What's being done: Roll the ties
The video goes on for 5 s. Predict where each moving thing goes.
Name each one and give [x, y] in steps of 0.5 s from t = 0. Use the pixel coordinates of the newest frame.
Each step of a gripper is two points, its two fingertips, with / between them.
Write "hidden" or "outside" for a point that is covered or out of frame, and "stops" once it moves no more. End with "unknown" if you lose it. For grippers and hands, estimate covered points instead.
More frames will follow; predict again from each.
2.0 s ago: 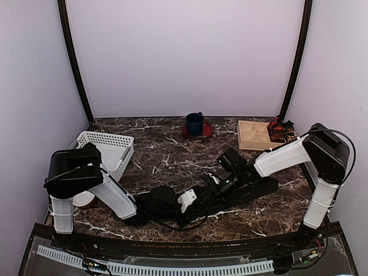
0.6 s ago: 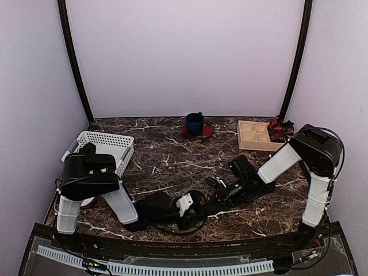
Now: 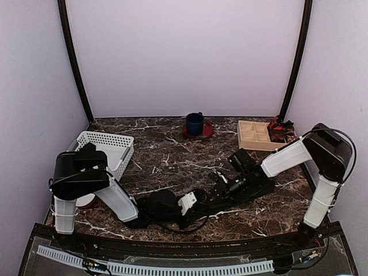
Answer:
robot's left gripper: [201, 207]/[204, 213] [202, 207]/[206, 214] [203, 207]/[206, 214] [203, 207]/[207, 215] [193, 206]/[200, 220] [204, 203]/[210, 215] [202, 206]/[206, 212] [202, 207]/[206, 215] [192, 205]/[199, 220] [202, 202]/[210, 215] [202, 204]/[211, 217]

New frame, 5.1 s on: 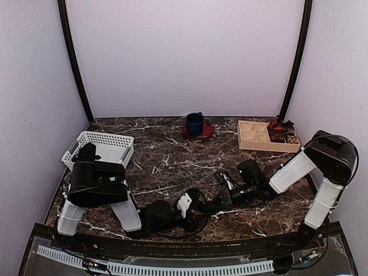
robot's left gripper: [203, 204]/[212, 216] [203, 208]/[207, 214] [202, 208]/[206, 214] [203, 208]/[206, 215] [202, 208]/[206, 215] [194, 206]/[202, 221] [199, 207]/[207, 222] [206, 206]/[212, 217] [204, 204]/[210, 220] [206, 205]/[211, 218] [207, 208]/[209, 215]

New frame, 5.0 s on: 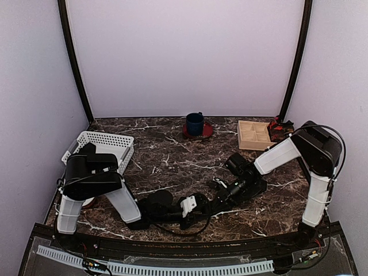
robot's left gripper: [207, 208]/[209, 215] [208, 207]/[210, 212] [209, 207]/[211, 212] [209, 207]/[211, 213] [205, 203]/[212, 217] [206, 198]/[216, 213] [210, 203]/[214, 210] [206, 206]/[210, 213] [207, 206]/[210, 214] [200, 202]/[207, 219] [207, 202]/[214, 217]
robot's right gripper: [210, 213]/[211, 213] [213, 200]/[219, 203] [211, 199]/[216, 201] [212, 203]/[212, 203] [213, 203]/[213, 203] [216, 203]/[216, 203] [215, 204]/[216, 205] [209, 200]/[214, 203] [209, 208]/[209, 208] [214, 211]/[214, 211] [214, 211]/[214, 211]

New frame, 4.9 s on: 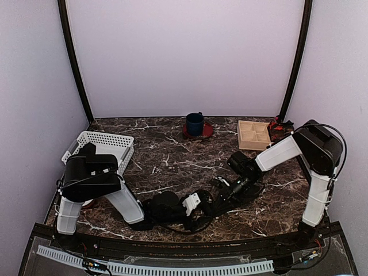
black tie: [232, 198] [230, 200] [229, 201] [229, 201] [230, 201] [231, 203] [230, 204] stops
robot's left gripper: [205, 202]/[213, 218] [209, 206]/[212, 213] [208, 208]/[211, 216] [208, 209]/[211, 216] [199, 205]/[206, 222] [203, 203]/[212, 220] [213, 205]/[218, 214] [209, 208]/[212, 215] stops
robot's right gripper: [214, 211]/[214, 211] [213, 209]/[214, 209] [206, 201]/[212, 204] [207, 208]/[208, 209] [211, 208]/[211, 208] [219, 209]/[219, 209] [218, 209]/[218, 209] [216, 201]/[221, 203] [233, 207]/[237, 209] [230, 203]/[234, 204] [229, 197]/[232, 198]

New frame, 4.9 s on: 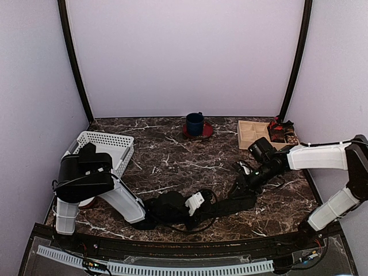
robot's left gripper: [208, 209]/[212, 216] [209, 209]/[213, 215] [210, 209]/[214, 214] [208, 209]/[213, 217] [207, 212]/[210, 220] [209, 212]/[211, 220] [209, 212]/[212, 220] [209, 211]/[212, 221] [203, 206]/[209, 223] [205, 206]/[211, 224] [206, 206]/[213, 221]
robot's right gripper: [229, 197]/[232, 198] [228, 206]/[230, 207] [226, 208]/[228, 208] [226, 209]/[227, 209] [225, 211]/[226, 211] [222, 204]/[228, 206] [212, 205]/[220, 207] [213, 212]/[213, 212] [218, 214]/[218, 214] [220, 215]/[220, 215] [217, 213]/[217, 213]

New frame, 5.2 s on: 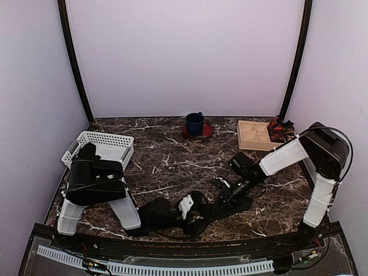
robot's left gripper: [204, 205]/[212, 220] [207, 208]/[211, 215] [208, 209]/[212, 217] [207, 208]/[213, 220] [202, 207]/[209, 224] [206, 202]/[216, 218] [213, 207]/[218, 214] [213, 207]/[217, 214] [213, 208]/[217, 215] [211, 205]/[217, 217] [209, 203]/[217, 221]
robot's right gripper: [213, 212]/[213, 212] [212, 207]/[216, 208] [209, 205]/[216, 207] [213, 209]/[213, 209] [216, 209]/[216, 209] [217, 210]/[217, 210] [217, 210]/[217, 210] [218, 195]/[225, 198] [213, 205]/[219, 207] [216, 208]/[216, 208] [228, 209]/[228, 209]

